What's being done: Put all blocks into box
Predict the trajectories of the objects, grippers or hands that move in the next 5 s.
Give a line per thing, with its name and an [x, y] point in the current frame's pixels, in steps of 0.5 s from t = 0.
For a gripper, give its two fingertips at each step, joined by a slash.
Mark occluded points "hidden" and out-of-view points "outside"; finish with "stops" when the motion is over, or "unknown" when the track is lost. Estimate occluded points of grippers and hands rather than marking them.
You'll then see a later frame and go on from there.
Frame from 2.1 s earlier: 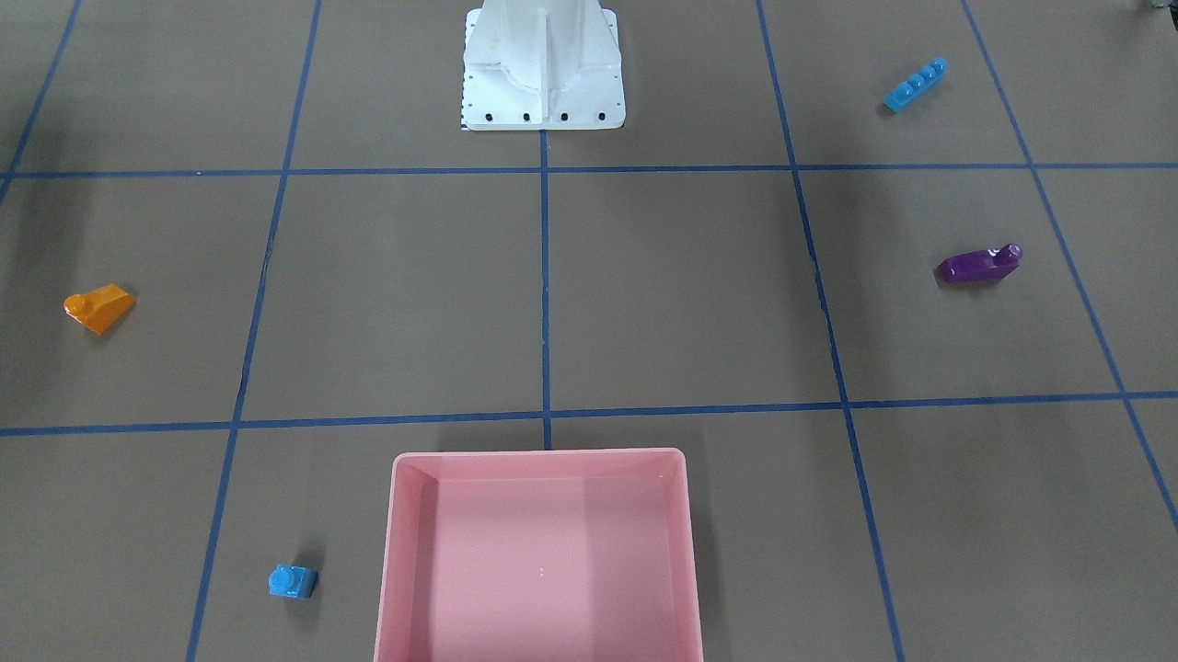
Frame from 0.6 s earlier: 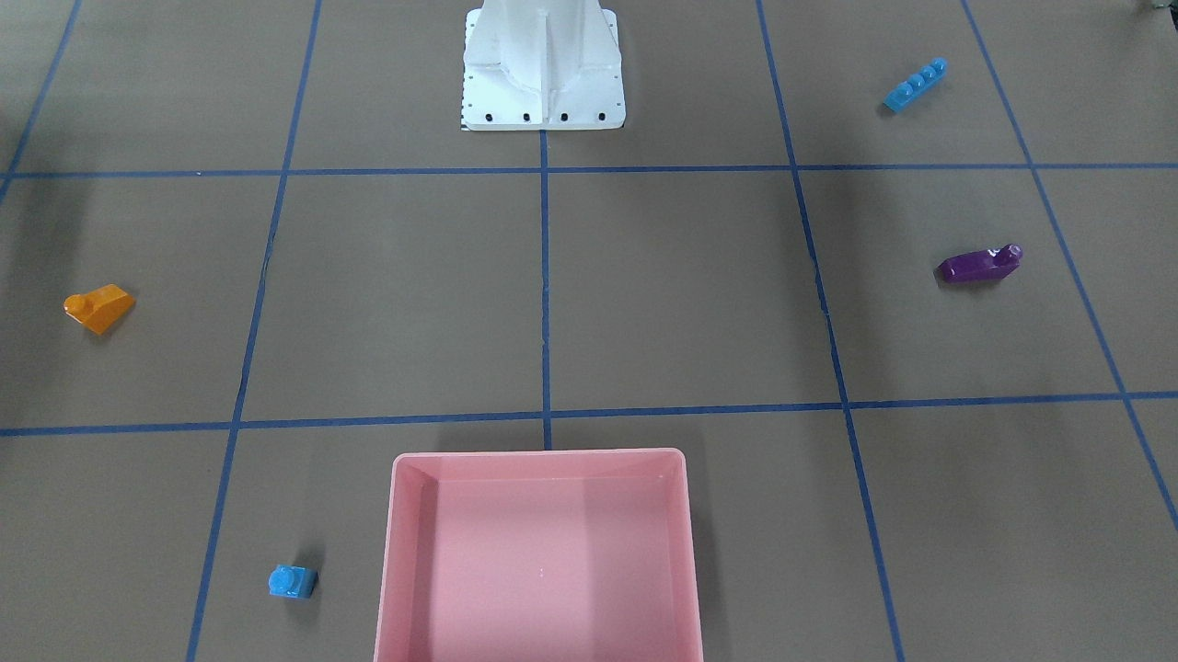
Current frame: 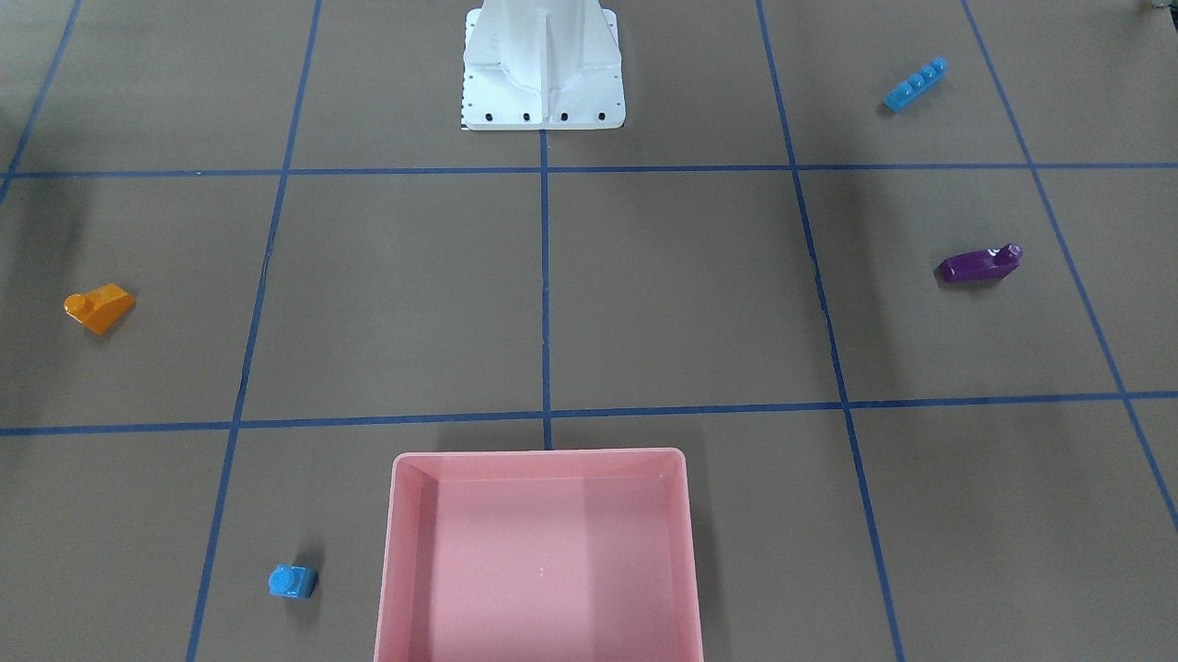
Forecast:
orange block: [99, 307] [99, 307] [99, 307] [99, 307] [99, 307] [99, 307] [103, 306] [144, 331] [222, 382] [346, 467] [442, 519]
robot's left gripper: outside outside/[1163, 249] outside/[1154, 253] outside/[1154, 255] outside/[1154, 255] outside/[1153, 255] outside/[1146, 258] [1145, 284]/[1084, 269] [1065, 276]/[1009, 260] [1060, 276]/[1006, 239] [1028, 283]/[987, 235]
robot's right gripper: outside outside [75, 296]/[10, 288] [135, 303]/[74, 290] [124, 303]/[66, 290] [114, 309]/[58, 294] [110, 309]/[85, 302] [141, 317]/[118, 312] [234, 383]/[208, 377] [359, 469]/[330, 461] [467, 528]/[439, 517]

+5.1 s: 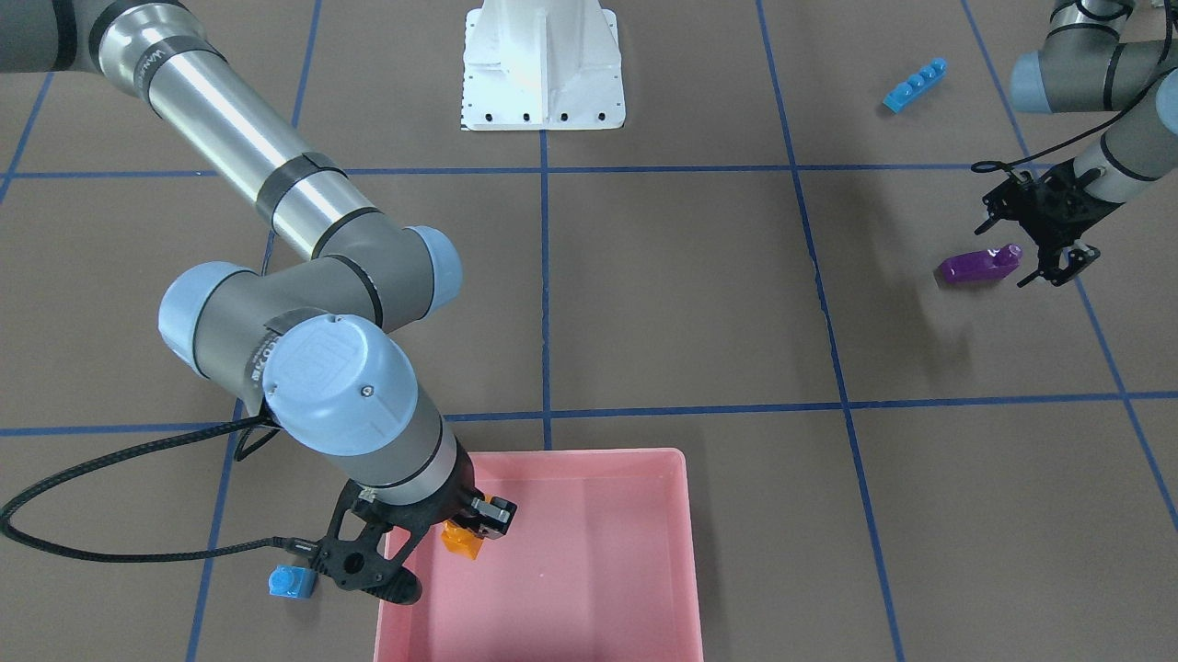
purple block: [979, 265] [981, 265] [983, 274] [986, 288] [930, 362] [797, 436] [707, 481] [640, 516] [604, 532] stops
small blue block: [291, 581] [291, 581] [291, 581] [291, 581] [291, 581] [291, 581] [291, 581] [291, 581] [284, 590] [271, 609] [369, 585]
robot's left gripper: [1019, 283]/[980, 235] [1003, 285]/[969, 238] [998, 276]/[977, 248] [998, 292]/[980, 275] [947, 356]/[923, 343] [815, 426]/[787, 418] [678, 462]/[647, 457] [627, 497]/[597, 493] [641, 504]/[569, 495] [693, 457]/[614, 442] [820, 356]/[752, 335]
robot's right gripper: [484, 526]/[456, 516] [518, 531]/[448, 506] [485, 561]/[409, 531] [372, 537]/[300, 513] [263, 539]/[190, 519] [283, 573]/[208, 556] [315, 589]/[240, 573] [327, 583]/[254, 568] [327, 581]/[264, 568] [297, 601]/[269, 595] [354, 637]/[322, 627]

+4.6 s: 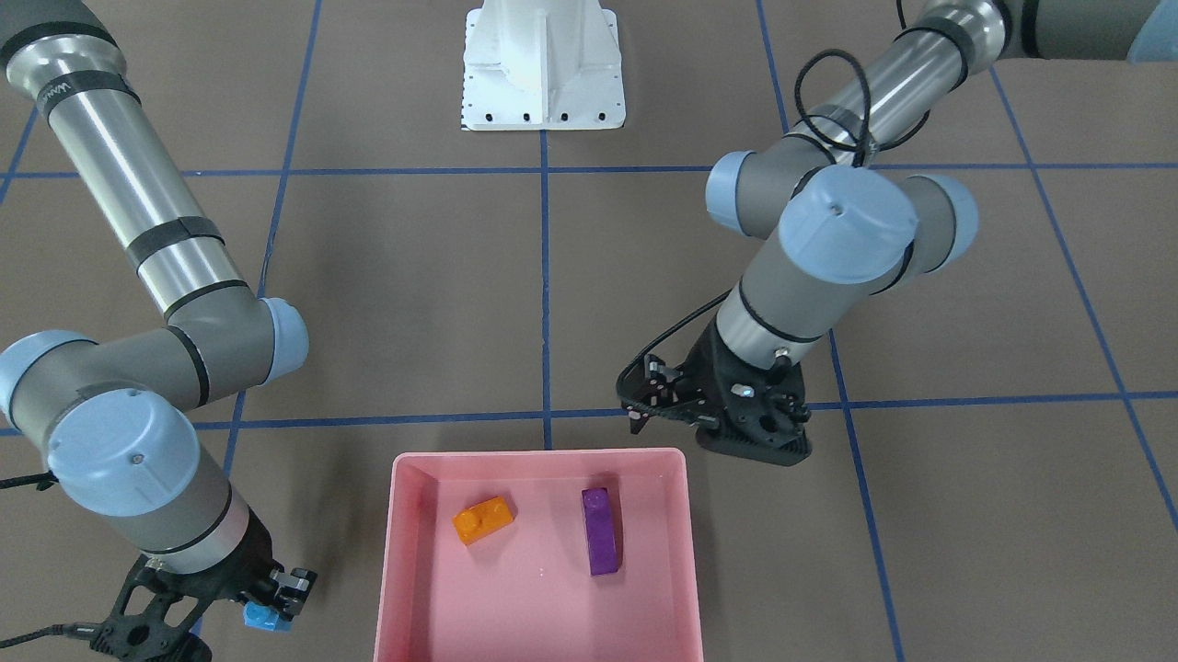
small blue block: [269, 612] [390, 579] [506, 547] [541, 529] stops
long blue block: [915, 85] [915, 85] [915, 85] [915, 85] [915, 85] [915, 85] [914, 85] [912, 85] [909, 85] [896, 108] [862, 152]
robot's left gripper: [716, 442]/[639, 425] [840, 338]/[773, 316] [942, 252]/[878, 226] [993, 179]/[938, 150] [954, 143]/[908, 110] [929, 116]/[893, 82] [929, 99]/[894, 66] [927, 94]/[895, 65] [919, 89]/[906, 76] [909, 94]/[893, 82] [866, 163]/[847, 152]
robot's right gripper: [293, 611]/[265, 605] [383, 628]/[351, 617] [524, 550]/[486, 538] [577, 525]/[500, 502] [484, 509]/[401, 482] [414, 493]/[330, 467] [395, 495]/[312, 469] [181, 448]/[102, 432] [18, 326]/outside outside outside

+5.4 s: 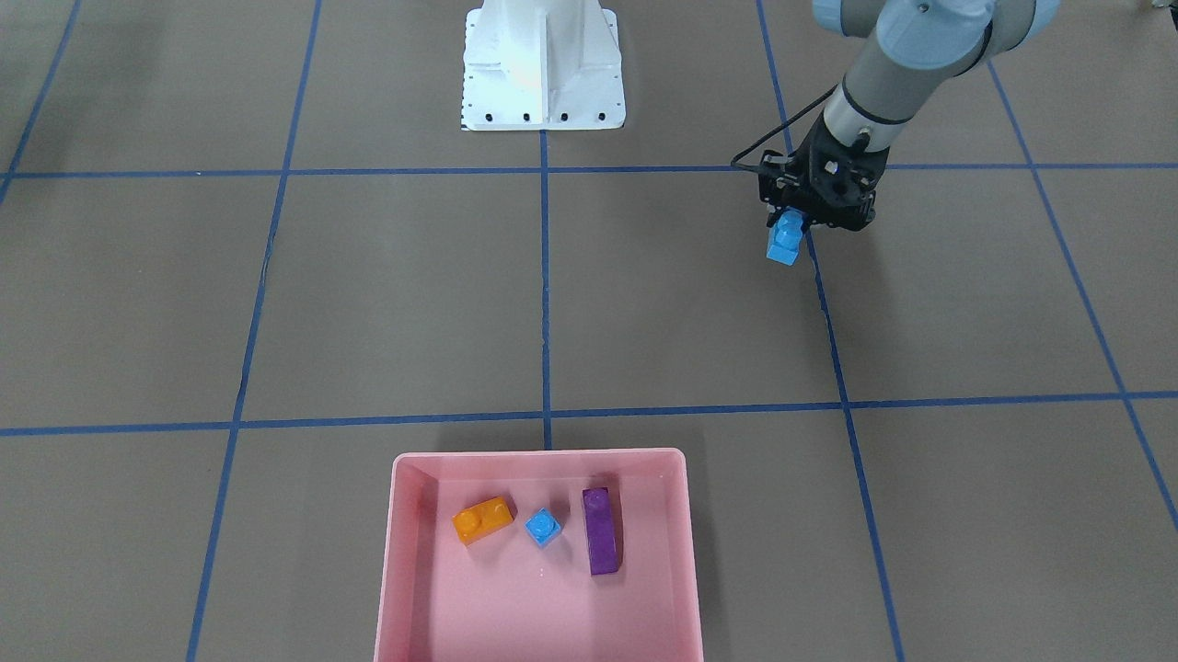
long blue block: [788, 232] [755, 270] [723, 309] [690, 347] [691, 352] [694, 354] [697, 356] [676, 428] [664, 490] [656, 546] [650, 586]
robot's left gripper: [793, 237]/[769, 227] [735, 316]/[708, 306] [715, 335]/[687, 325] [701, 342]/[671, 332] [698, 343]/[669, 333] [700, 343]/[670, 334] [706, 347]/[675, 338] [694, 401]/[662, 392] [662, 489]/[631, 483] [671, 512]/[625, 503] [704, 525]/[619, 508]
robot's right gripper: outside outside outside outside outside outside outside outside outside [179, 441]/[149, 436] [409, 506]/[380, 496]

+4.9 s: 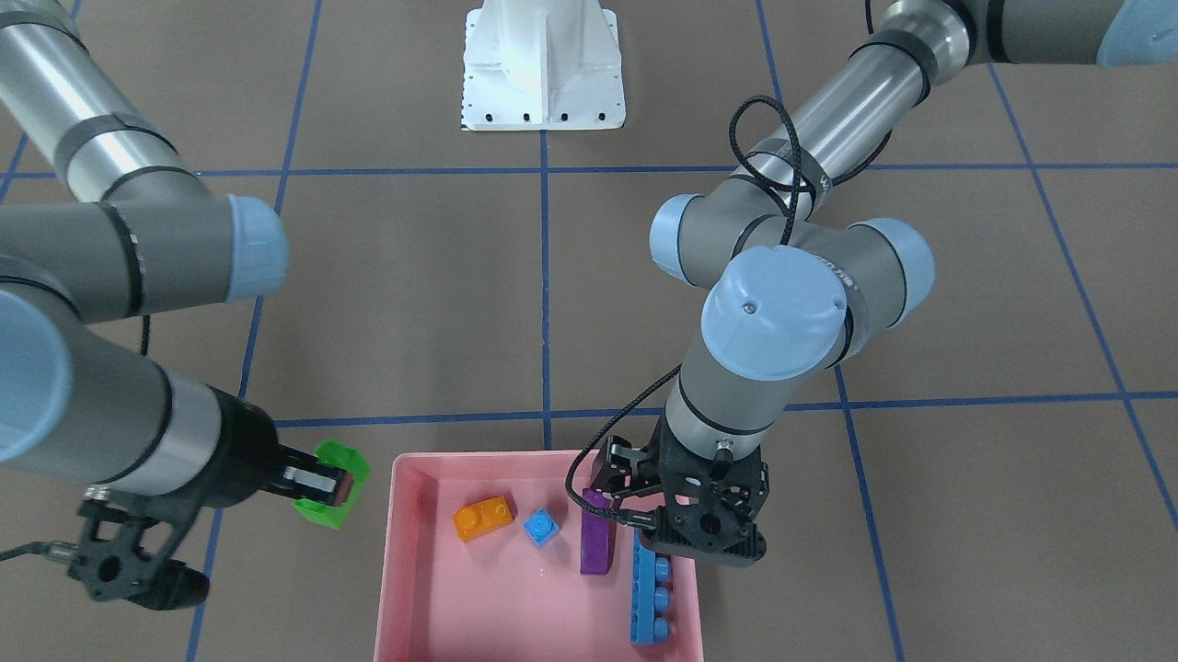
small blue block: [541, 528] [552, 516] [563, 504] stops
green block: [331, 484] [410, 496] [489, 509] [528, 515] stops
robot's left gripper: [701, 522]/[616, 505] [713, 526]/[626, 508] [785, 496]/[703, 474] [941, 456]/[862, 426] [1113, 422]/[1032, 388] outside/[1176, 334] outside outside outside outside outside
robot's right gripper: [349, 489]/[319, 480] [515, 525]/[487, 514] [529, 509]/[462, 485] [309, 521]/[242, 497] [29, 485]/outside outside outside outside outside stops

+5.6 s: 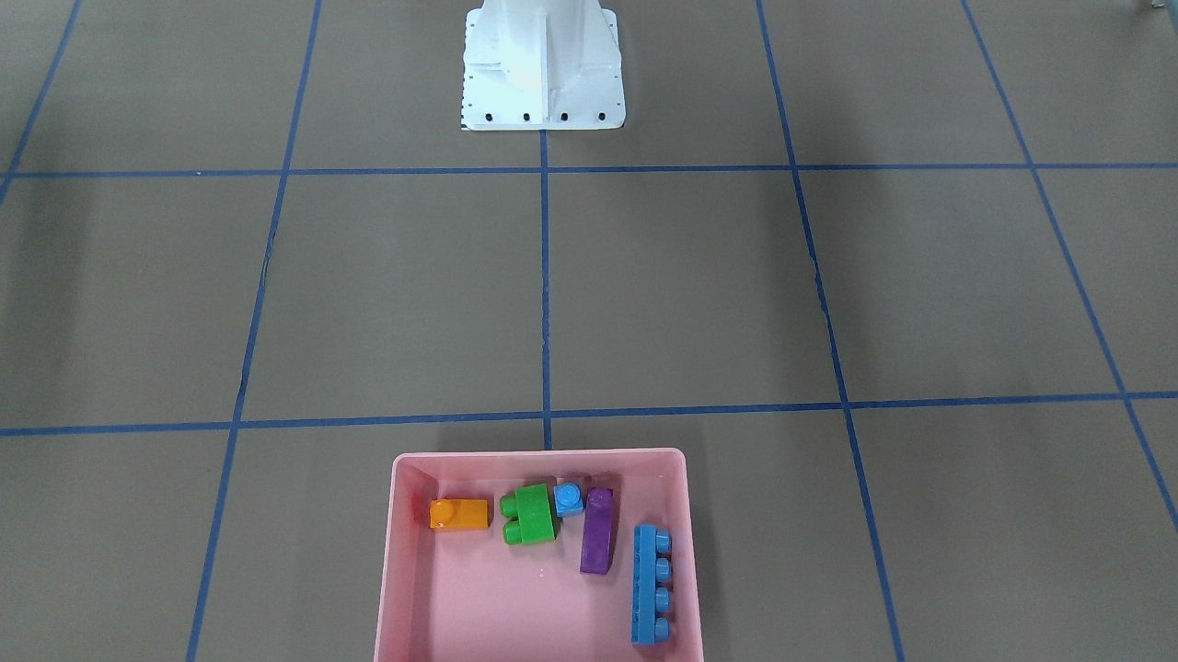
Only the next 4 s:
robot's left gripper: outside outside outside outside outside outside/[1173, 154] outside outside outside/[1176, 161]

